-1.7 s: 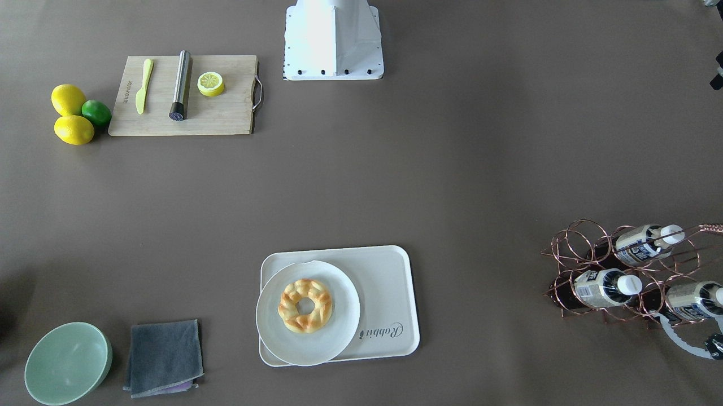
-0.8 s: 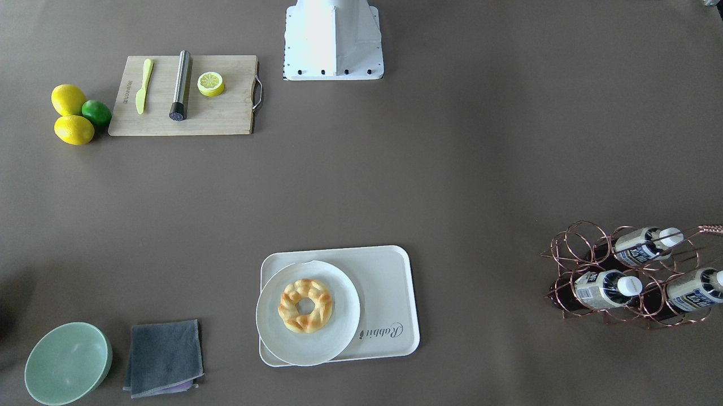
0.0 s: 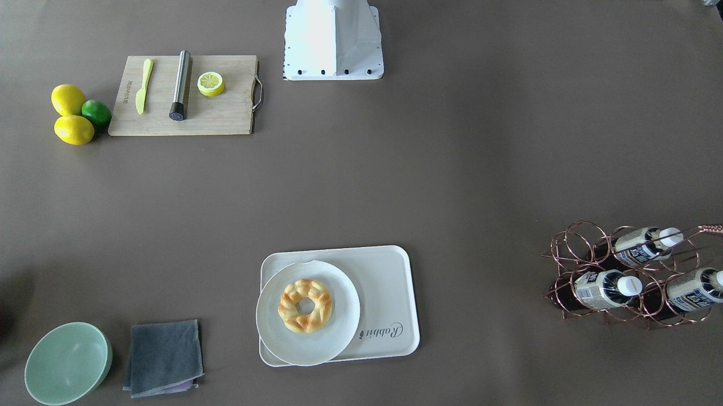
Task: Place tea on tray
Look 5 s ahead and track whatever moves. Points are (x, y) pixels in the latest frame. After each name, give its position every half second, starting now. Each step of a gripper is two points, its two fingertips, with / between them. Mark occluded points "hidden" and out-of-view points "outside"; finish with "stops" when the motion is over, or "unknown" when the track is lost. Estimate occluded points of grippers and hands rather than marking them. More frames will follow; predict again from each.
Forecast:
robot's left gripper: outside outside outside outside outside outside/(701, 135) (709, 188)/(659, 178) (694, 220)/(645, 208) (691, 238)/(646, 226) (686, 243)/(648, 233) (676, 246)/(655, 240)

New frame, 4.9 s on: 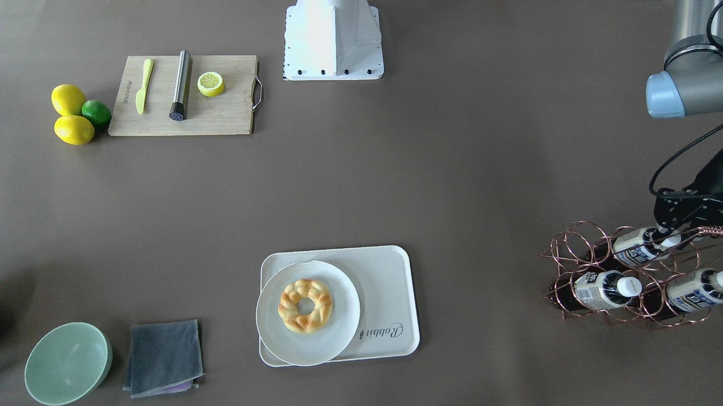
dark tea bottle with white cap: (634, 248) (648, 229) (662, 211) (639, 198) (547, 197) (455, 196) (397, 176) (354, 147) (347, 142) stops
robot's left gripper: (676, 245)/(654, 239) (694, 247)/(674, 242) (722, 211)/(700, 207) (721, 171)/(698, 167) (599, 187)/(575, 185) (492, 192)/(471, 190) (391, 159)/(373, 158) (361, 126)/(344, 126) (358, 121)/(341, 120) (361, 122)/(340, 121) (370, 114)/(330, 111)

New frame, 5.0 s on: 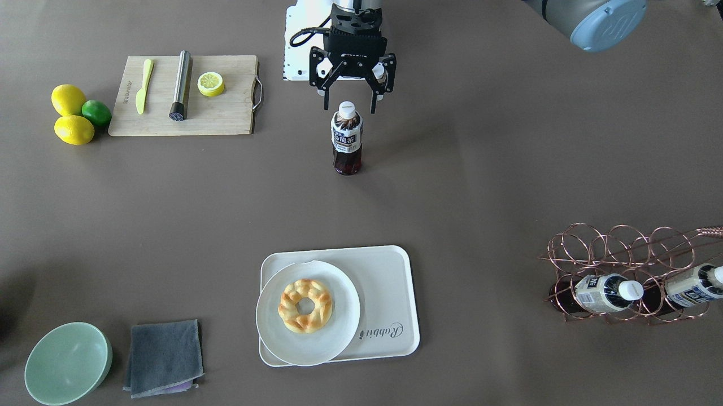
dark tea bottle with white cap: (347, 141) (347, 141) (347, 141) (347, 141) (347, 141) (347, 144) (347, 147) (362, 211) (380, 283) (386, 306) (386, 309)
robot's left gripper: (372, 112)/(331, 109) (460, 117)/(409, 111) (557, 146)/(505, 137) (616, 164)/(567, 149) (623, 163)/(573, 148) stops
robot's right gripper: outside (99, 145)/(46, 155) (286, 95)/(239, 100) (347, 91)/(304, 95) (365, 102)/(327, 104) (363, 112)/(331, 113) (358, 117)/(342, 117) (373, 164)/(355, 164) (399, 259)/(380, 258) (401, 290)/(381, 289) (422, 286)/(367, 282)

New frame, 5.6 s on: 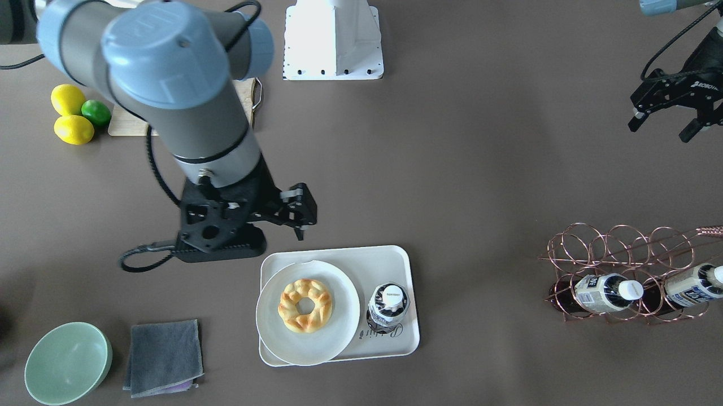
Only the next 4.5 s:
robot's left gripper: (683, 138)/(635, 128) outside outside outside outside stops
robot's right gripper: (297, 236)/(237, 242) (50, 213)/outside outside outside outside outside outside outside stops

